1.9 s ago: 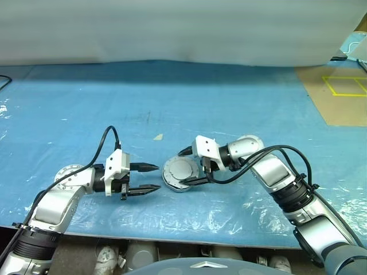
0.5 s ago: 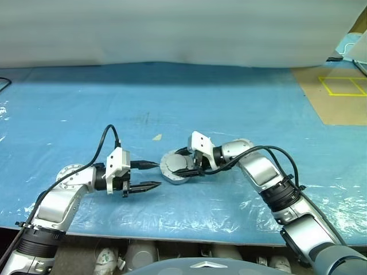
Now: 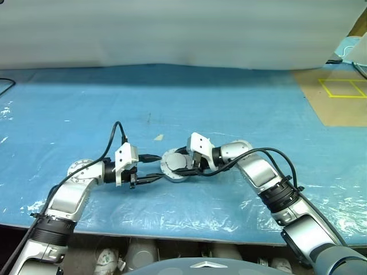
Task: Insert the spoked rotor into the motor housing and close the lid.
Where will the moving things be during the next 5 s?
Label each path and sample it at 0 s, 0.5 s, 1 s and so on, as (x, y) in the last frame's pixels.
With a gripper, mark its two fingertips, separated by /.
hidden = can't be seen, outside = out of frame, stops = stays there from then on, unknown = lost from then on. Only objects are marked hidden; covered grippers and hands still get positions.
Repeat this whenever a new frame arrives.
round silver motor housing with lid: (177, 166) (178, 166) (178, 167) (179, 168) (180, 168) (180, 166) (181, 166) (181, 166) (182, 162) (178, 159) (187, 140)
left gripper: (162, 158)/(165, 175) (170, 164)/(170, 166) (166, 158)/(166, 160) (169, 158)/(169, 159) (170, 156)/(170, 158) (171, 154)/(171, 156) (170, 155)/(170, 156) (170, 155)/(170, 156) (170, 154)/(170, 156) (167, 132)/(169, 135) (145, 97)/(148, 95)
right gripper: (174, 152)/(172, 172) (174, 152)/(172, 172) (175, 153)/(173, 173) (178, 153)/(175, 174) (187, 149)/(181, 169) (205, 145)/(194, 156) (197, 158)/(201, 156) (184, 167)/(181, 165) (188, 163)/(186, 160) (185, 160)/(183, 155) (193, 142)/(192, 135)

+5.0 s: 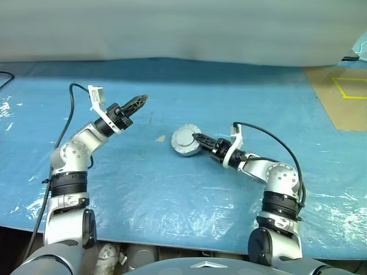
round silver motor housing with lid: (187, 140) (186, 107) (178, 93) (177, 93) (169, 100) (169, 101) (170, 100) (154, 78) (117, 94) (129, 108) (129, 123)
left gripper: (145, 97)/(148, 95) (148, 92)/(148, 87) (162, 101)/(156, 89) (168, 103)/(160, 89) (170, 108)/(166, 92) (170, 107)/(169, 92) (170, 105)/(170, 92) (156, 84)/(155, 70) (120, 96)/(118, 85) (132, 110)/(131, 99) (131, 123)/(130, 114)
right gripper: (193, 142)/(192, 135) (192, 112)/(193, 102) (187, 100)/(186, 88) (185, 100)/(184, 88) (178, 105)/(176, 93) (178, 106)/(176, 94) (178, 105)/(176, 93) (182, 96)/(178, 86) (194, 105)/(192, 100) (188, 107)/(186, 103) (186, 110)/(184, 105)

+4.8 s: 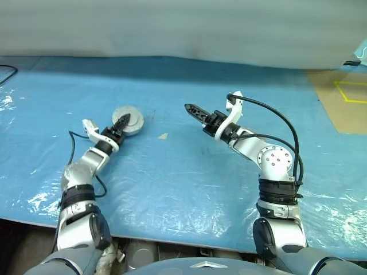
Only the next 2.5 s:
round silver motor housing with lid: (128, 121) (131, 126) (134, 128) (132, 128) (129, 129) (129, 129)
left gripper: (131, 123)/(130, 113) (131, 125)/(129, 115) (115, 110)/(114, 102) (145, 105)/(151, 109) (168, 117)/(179, 130) (165, 123)/(177, 137)
right gripper: (186, 109)/(185, 104) (184, 111)/(183, 106) (183, 112)/(181, 108) (206, 107)/(194, 110) (224, 112)/(207, 120) (225, 119)/(209, 128)

